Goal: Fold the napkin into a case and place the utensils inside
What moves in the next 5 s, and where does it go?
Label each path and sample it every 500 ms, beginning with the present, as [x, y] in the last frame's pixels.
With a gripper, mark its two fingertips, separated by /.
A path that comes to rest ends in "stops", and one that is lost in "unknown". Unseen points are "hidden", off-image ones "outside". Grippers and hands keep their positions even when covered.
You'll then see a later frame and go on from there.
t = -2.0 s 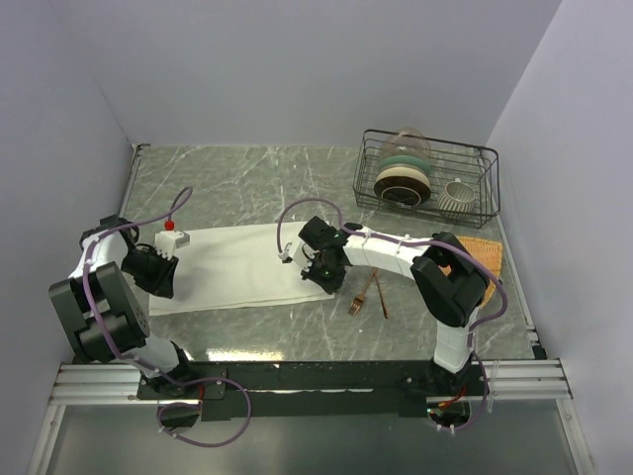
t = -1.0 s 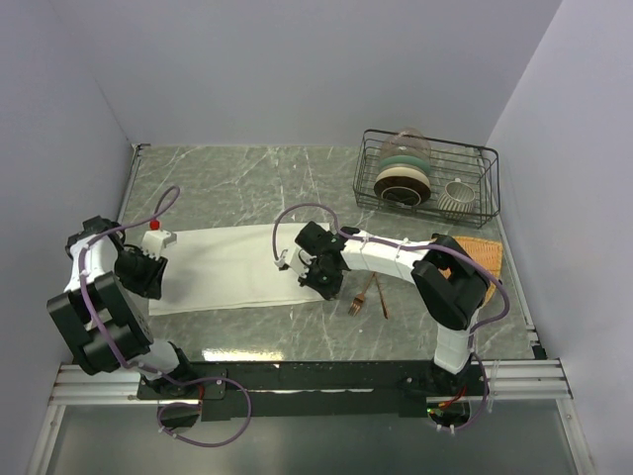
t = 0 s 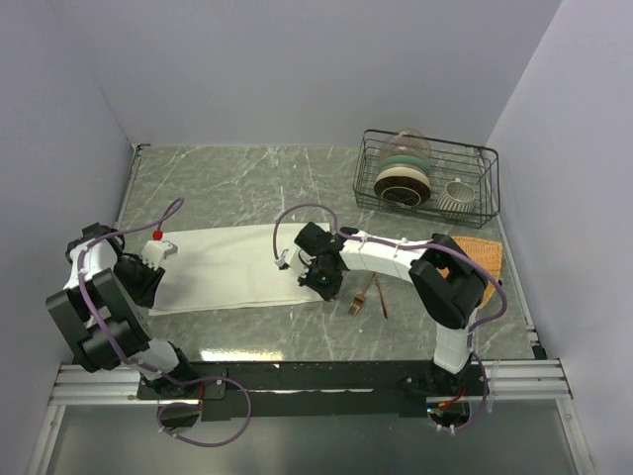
robot's left gripper: [145, 300]/[153, 305] [148, 303]/[153, 308] [152, 304]/[156, 309] [149, 303]/[154, 309] [152, 307]/[152, 307] [149, 300]/[154, 307] [151, 305]/[155, 311] [152, 307]/[153, 308] [150, 306]/[150, 306] [153, 311]/[153, 311] [142, 259]/[153, 270]
robot's right gripper: [326, 299]/[326, 299] [326, 299]/[326, 299] [326, 299]/[326, 299] [326, 299]/[326, 299] [326, 299]/[326, 299] [326, 299]/[326, 299] [326, 299]/[326, 299] [326, 299]/[326, 299] [326, 299]/[326, 299] [327, 299]/[327, 299] [320, 287]/[329, 267]

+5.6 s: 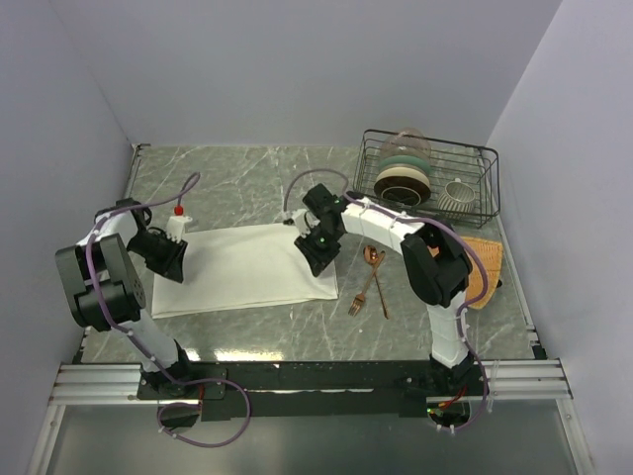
robot's left gripper: [178, 278]/[182, 280] [165, 290]/[172, 296] [165, 221]/[178, 224] [157, 236]/[164, 235] [158, 240]/[158, 240] [152, 230]/[165, 229] [146, 217]/[165, 217] [149, 225]/[168, 225] [148, 224]/[167, 225] [147, 222]/[166, 223] [135, 226]/[154, 222]
robot's right gripper: [314, 275]/[318, 271] [326, 285]/[329, 281] [310, 266]/[316, 259] [305, 280]/[310, 274] [312, 288]/[316, 284] [305, 284]/[316, 272] [332, 254]/[347, 250] [328, 258]/[341, 256] [329, 257]/[329, 257] [338, 240]/[338, 240] [270, 244]/[270, 244]

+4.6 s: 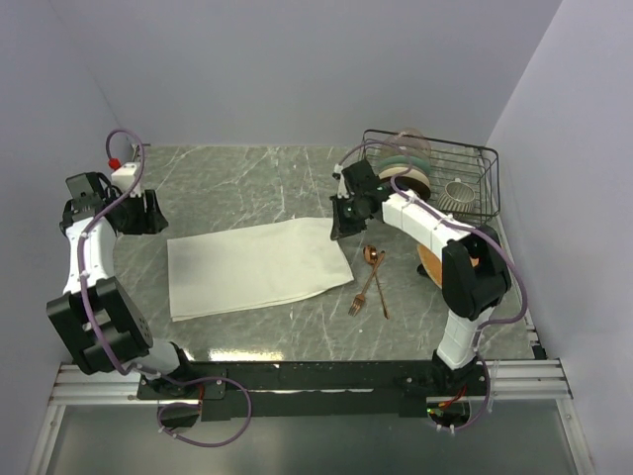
white cloth napkin: [255, 268] [235, 272] [221, 275] [217, 274] [217, 273] [217, 272] [235, 269] [254, 265] stops
robot's left gripper: [147, 223]/[167, 223] [133, 229]/[152, 225] [126, 240]/[146, 235] [126, 243]/[146, 238] [129, 243]/[148, 238] [141, 243]/[158, 240] [147, 243]/[164, 242] [205, 240]/[221, 249] [252, 236]/[264, 248] [260, 247]/[270, 257] [232, 217]/[244, 224]
robot's right gripper: [332, 238]/[332, 238] [254, 248]/[254, 248] [207, 268]/[207, 268] [196, 256]/[196, 256] [224, 245]/[238, 242] [263, 254]/[273, 253] [261, 261]/[261, 261] [298, 255]/[298, 255] [301, 262]/[311, 262] [305, 265]/[310, 266] [307, 268]/[307, 268]

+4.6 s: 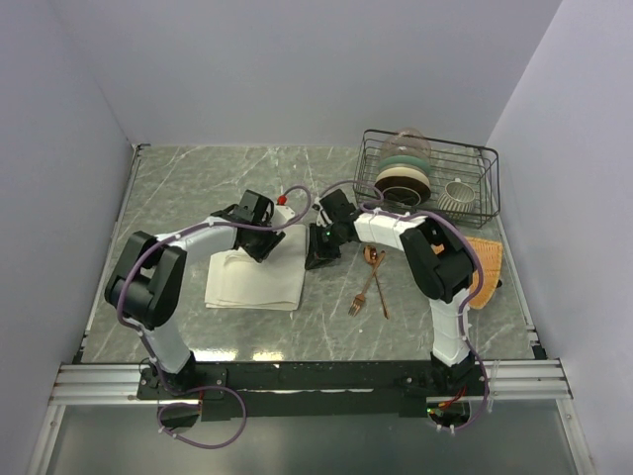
robot's left gripper: [259, 249]/[267, 256] [221, 214]/[235, 220] [230, 247]/[240, 247] [223, 254]/[231, 252] [222, 260]/[230, 258] [223, 259]/[228, 257] [225, 258]/[226, 258] [224, 260]/[226, 259] [224, 264]/[224, 264] [221, 263]/[221, 263] [218, 266]/[218, 266]

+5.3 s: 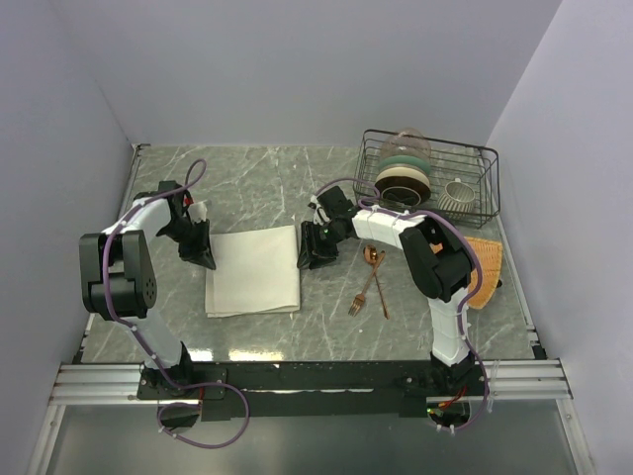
robot's left gripper: [215, 267]/[215, 267] [211, 264]/[211, 264] [209, 263]/[209, 263] [207, 264]/[207, 264] [205, 264]/[205, 264] [203, 265]/[203, 265] [192, 258]/[203, 255] [221, 250]/[225, 247] [222, 262]/[225, 259] [204, 218]/[223, 217] [218, 224]/[232, 215]
robot's right gripper: [299, 266]/[311, 267] [299, 266]/[311, 267] [299, 266]/[311, 267] [299, 266]/[311, 267] [299, 266]/[311, 267] [299, 266]/[310, 267] [298, 267]/[310, 267] [268, 290]/[276, 289] [274, 306]/[281, 307] [272, 226]/[289, 214] [257, 217]/[274, 220]

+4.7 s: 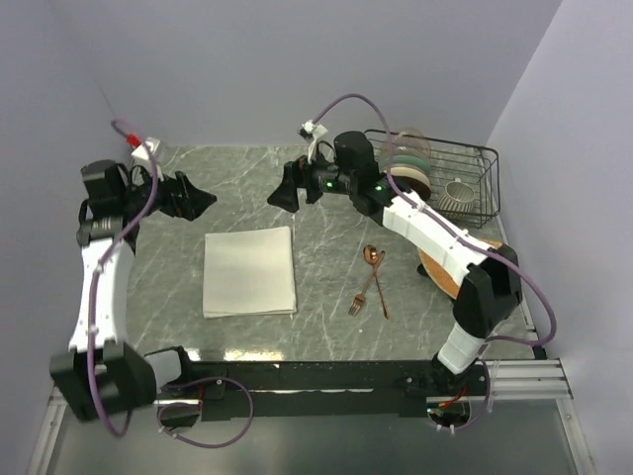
white cloth napkin: [249, 272] [249, 272] [249, 272] [248, 273] [248, 272] [255, 271] [258, 271] [263, 269] [270, 266] stops
robot's left gripper: [191, 188]/[215, 197] [231, 247]/[242, 231] [234, 250]/[242, 232] [233, 251]/[241, 234] [232, 252]/[241, 236] [242, 251]/[250, 236] [237, 247]/[248, 233] [245, 262]/[254, 245] [248, 252]/[258, 238] [240, 254]/[252, 244] [215, 231]/[233, 246]
robot's right gripper: [269, 199]/[288, 185] [259, 232]/[275, 241] [262, 238]/[276, 249] [255, 269]/[267, 276] [263, 292]/[278, 300] [281, 284]/[297, 290] [263, 295]/[276, 300] [281, 290]/[294, 298] [273, 253]/[286, 258] [286, 239]/[290, 241] [281, 244]/[286, 244]

